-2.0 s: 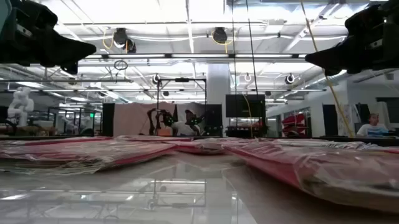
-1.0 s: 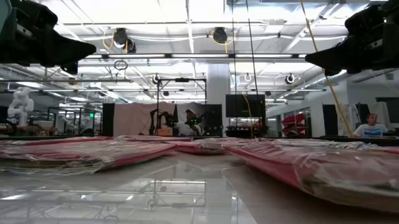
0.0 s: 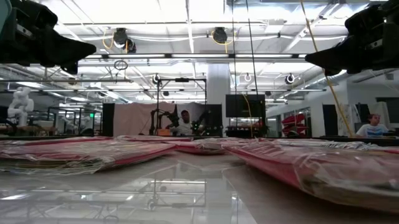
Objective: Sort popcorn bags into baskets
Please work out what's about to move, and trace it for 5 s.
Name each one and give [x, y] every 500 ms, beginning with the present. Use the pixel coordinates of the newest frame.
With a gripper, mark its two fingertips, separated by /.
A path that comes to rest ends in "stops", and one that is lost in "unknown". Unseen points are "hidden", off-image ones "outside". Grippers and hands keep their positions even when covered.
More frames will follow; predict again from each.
robot's left gripper: [96, 50]/[95, 49] [96, 49]/[95, 48] [96, 49]/[95, 48] [96, 50]/[95, 49] [96, 49]/[95, 48] [97, 49]/[96, 48] outside outside outside outside [129, 6]/[129, 4]
robot's right gripper: [306, 69]/[306, 69] [306, 69]/[306, 69] [306, 69]/[306, 69] [306, 69]/[306, 69] [306, 69]/[306, 69] [306, 69]/[306, 69] [306, 69]/[306, 69] [306, 70]/[306, 70] [310, 79]/[310, 79] [305, 31]/[305, 32] outside

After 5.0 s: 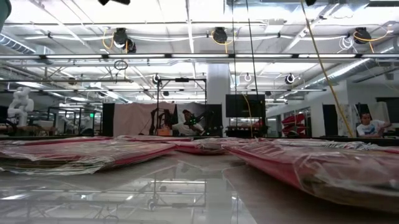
red popcorn bag: [157, 139] [157, 139] [157, 139] [157, 139] [157, 139] [167, 132] [175, 127] [180, 124] [185, 121] [187, 115] [186, 108]
robot's left gripper: [129, 6]/[129, 4] [124, 60]/[122, 57] [93, 124]/[87, 124] [96, 142]/[90, 147] [108, 150]/[106, 151] [129, 122]/[129, 122] [138, 112]/[138, 112] [153, 100]/[153, 100] [155, 98]/[155, 98] [162, 88]/[162, 88] [163, 82]/[163, 82]
robot's right gripper: outside [271, 37]/[271, 37] [271, 71]/[271, 71] [279, 77]/[279, 77] [274, 66]/[274, 66] [244, 78]/[244, 78] [211, 94]/[213, 99] [207, 111]/[209, 121] [202, 104]/[205, 115] [206, 109]/[206, 117] [208, 107]/[206, 110]

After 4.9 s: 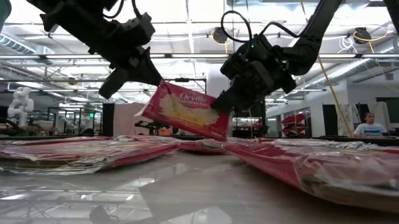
red popcorn bag: [187, 111] [180, 98] [178, 81] [173, 63] [169, 51] [167, 42] [172, 41] [178, 47] [183, 50] [189, 50] [196, 62]
robot's left gripper: [164, 83]/[164, 83] [149, 52]/[149, 55] [146, 35]/[147, 25] [157, 53]/[158, 46] [163, 48]/[163, 48] [152, 38]/[152, 39] [167, 40]/[168, 42] [170, 49]/[171, 51] [179, 47]/[179, 49] [180, 49]/[180, 59] [152, 15]/[161, 26]
robot's right gripper: [210, 106]/[206, 111] [205, 94]/[205, 95] [202, 72]/[202, 72] [198, 63]/[198, 63] [201, 66]/[202, 68] [198, 36]/[204, 52] [196, 36]/[201, 55] [198, 46]/[202, 62] [200, 49]/[203, 62] [204, 53]/[205, 56] [209, 59]/[210, 60]

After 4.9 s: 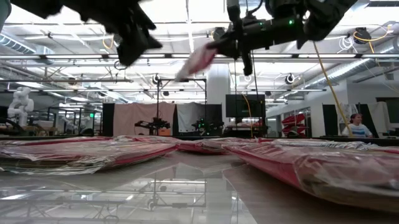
red popcorn bag: [198, 60] [186, 66] [168, 69] [155, 72] [151, 66] [123, 41] [96, 17] [80, 2] [81, 2] [82, 1] hidden
robot's left gripper: [156, 26]/[163, 43] outside [153, 36]/[148, 22] [153, 57]/[146, 50] [146, 42]/[145, 41] outside outside outside outside outside outside
robot's right gripper: [208, 52]/[208, 53] [203, 55]/[203, 56] [164, 38]/[165, 39] [155, 44]/[156, 46] [155, 33]/[160, 38] outside/[179, 1] outside outside outside outside outside

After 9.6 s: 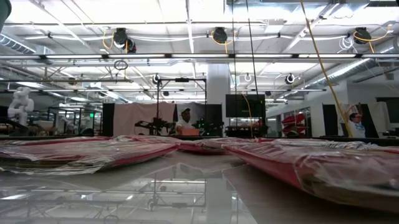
robot's left gripper: outside outside outside outside outside outside outside outside outside outside [42, 11]/[32, 5]
robot's right gripper: outside outside outside outside outside outside outside outside outside outside [130, 57]/[135, 55]

